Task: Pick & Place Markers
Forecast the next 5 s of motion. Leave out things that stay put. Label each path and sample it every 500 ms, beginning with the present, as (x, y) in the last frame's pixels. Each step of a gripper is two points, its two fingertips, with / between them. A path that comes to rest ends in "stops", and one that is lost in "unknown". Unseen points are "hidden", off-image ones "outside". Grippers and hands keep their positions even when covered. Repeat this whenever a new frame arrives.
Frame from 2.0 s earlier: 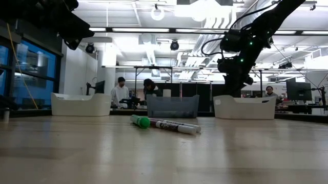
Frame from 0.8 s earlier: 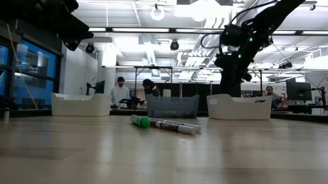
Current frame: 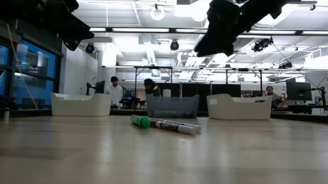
green marker: (140, 121) (140, 121) (140, 121) (140, 121) (141, 121) (145, 121) (148, 121) (150, 121) (154, 106) (159, 88) (163, 78)
red-capped marker: (173, 124) (173, 124) (173, 124) (173, 124) (173, 124) (175, 124) (182, 124) (200, 123) (217, 122) (234, 122) (244, 121)
dark red-capped marker: (169, 126) (169, 126) (169, 126) (169, 126) (169, 126) (172, 126) (179, 126) (202, 125) (222, 124) (243, 124) (260, 124)
black-capped marker: (172, 125) (172, 125) (172, 125) (172, 125) (172, 125) (174, 125) (182, 125) (202, 124) (222, 123) (242, 123) (254, 123)
robot's left gripper: (92, 36)/(88, 30) (93, 34)/(90, 28) (94, 32)/(91, 25) (93, 35)/(90, 28) (92, 38)/(89, 32) (90, 43)/(87, 37) (90, 43)/(87, 37) (89, 44)/(86, 38) stops
robot's right gripper: (195, 52)/(197, 56) (172, 84)/(174, 87) (144, 96)/(149, 97) (132, 81)/(140, 85) (133, 105)/(141, 108) (135, 116)/(144, 118) (141, 128)/(147, 128) (140, 128)/(143, 127) (136, 107)/(139, 107) (144, 89)/(146, 89) (156, 79)/(158, 79)

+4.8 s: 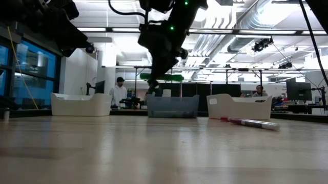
green marker: (161, 77) (165, 79) (170, 81) (176, 88) (180, 97) (178, 100) (178, 105) (177, 110) (177, 113) stops
dark red-capped marker: (255, 124) (267, 124) (272, 124) stops
robot's right gripper: (153, 79)/(155, 79) (160, 81)/(161, 80) (165, 82)/(166, 82) (168, 86)/(170, 87) (174, 97)/(176, 98) (170, 95)/(174, 97) (169, 73)/(173, 76) (173, 63)/(178, 66) (193, 84)/(200, 84) (224, 97)/(231, 95) (244, 114)/(251, 111)

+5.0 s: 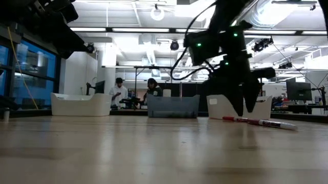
red-capped marker: (245, 121) (245, 121) (244, 120) (243, 119) (242, 118) (229, 94) (210, 63) (197, 39) (187, 34) (177, 29) (167, 24)
dark red-capped marker: (272, 124) (272, 124) (266, 124) (261, 124) (256, 124) (258, 124) (260, 124) (263, 124) (262, 124) stops
black-capped marker: hidden hidden hidden hidden (270, 123) (259, 123) hidden hidden hidden hidden hidden
robot's left gripper: (85, 50)/(82, 44) (84, 50)/(81, 45) (84, 51)/(81, 45) (83, 52)/(80, 46) (83, 52)/(80, 46) (83, 52)/(80, 46) (91, 43)/(88, 37) (111, 48)/(110, 43) (128, 37)/(128, 31) (137, 26)/(136, 20) (148, 28)/(148, 14)
robot's right gripper: (244, 114)/(251, 111) (250, 115)/(257, 115) (247, 124)/(253, 124) (250, 125)/(251, 125) (246, 120)/(247, 120) (233, 98)/(233, 98) (212, 67)/(212, 68) (199, 45)/(199, 45) (186, 36)/(187, 36) (168, 34)/(169, 35) (167, 29)/(167, 30)

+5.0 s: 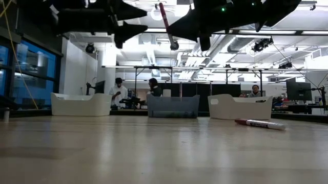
red-capped marker: (167, 24) (167, 24) (167, 25) (167, 27) (166, 31) (148, 41) (131, 52) (113, 63) (105, 73) (98, 84) (90, 92)
robot's left gripper: (148, 28)/(148, 14) (171, 28)/(172, 14) (173, 27)/(174, 21) (173, 26)/(174, 23) (173, 29)/(173, 27) (159, 29)/(159, 27) (133, 50)/(134, 50) (119, 65)/(120, 64) (99, 76)/(101, 76) (96, 82)/(97, 82) (92, 92)/(94, 93)
robot's right gripper: (167, 29)/(167, 30) (167, 30)/(167, 30) (167, 31)/(167, 31) (167, 33)/(167, 34) (175, 34)/(178, 39) (188, 41)/(191, 46) stops

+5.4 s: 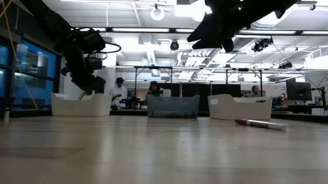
robot's left gripper: (89, 93)/(90, 94) (89, 88)/(90, 89) (85, 97)/(85, 98) (84, 97)/(84, 101) (83, 95)/(83, 99) (97, 75)/(100, 77) (110, 43)/(111, 40) (111, 26)/(107, 18) (104, 23)/(97, 14) (102, 18)/(95, 10) (102, 20)/(95, 12)
robot's right gripper: (187, 40)/(191, 46) (187, 40)/(191, 46) (187, 40)/(191, 46) (188, 39)/(192, 46) (188, 39)/(192, 45) (191, 45)/(194, 50) (193, 46)/(195, 52) (209, 71)/(213, 77) (227, 70)/(234, 73) (254, 99)/(262, 97) (262, 111)/(271, 109)

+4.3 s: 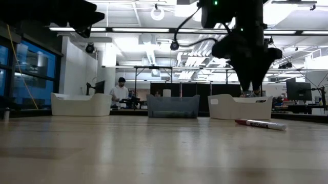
black-capped marker: hidden hidden hidden hidden (272, 123) (269, 123) (269, 123) (270, 124) (253, 107) (210, 69) (178, 34)
robot's left gripper: (103, 16)/(95, 8) (102, 19)/(95, 11) (103, 21)/(95, 14) (103, 22)/(96, 14) (103, 22)/(96, 14) (103, 22)/(96, 14) (103, 22)/(96, 14) (103, 22)/(95, 14) (104, 25)/(98, 17) (113, 27)/(109, 20) (131, 17)/(129, 10)
robot's right gripper: (247, 89)/(254, 89) (254, 100)/(263, 98) (263, 119)/(272, 116) (260, 118)/(268, 116) (265, 129)/(275, 126) (268, 130)/(274, 129) (269, 130)/(272, 129) (270, 129)/(271, 129) (261, 112)/(262, 112) (209, 74)/(209, 75) (175, 33)/(175, 34)

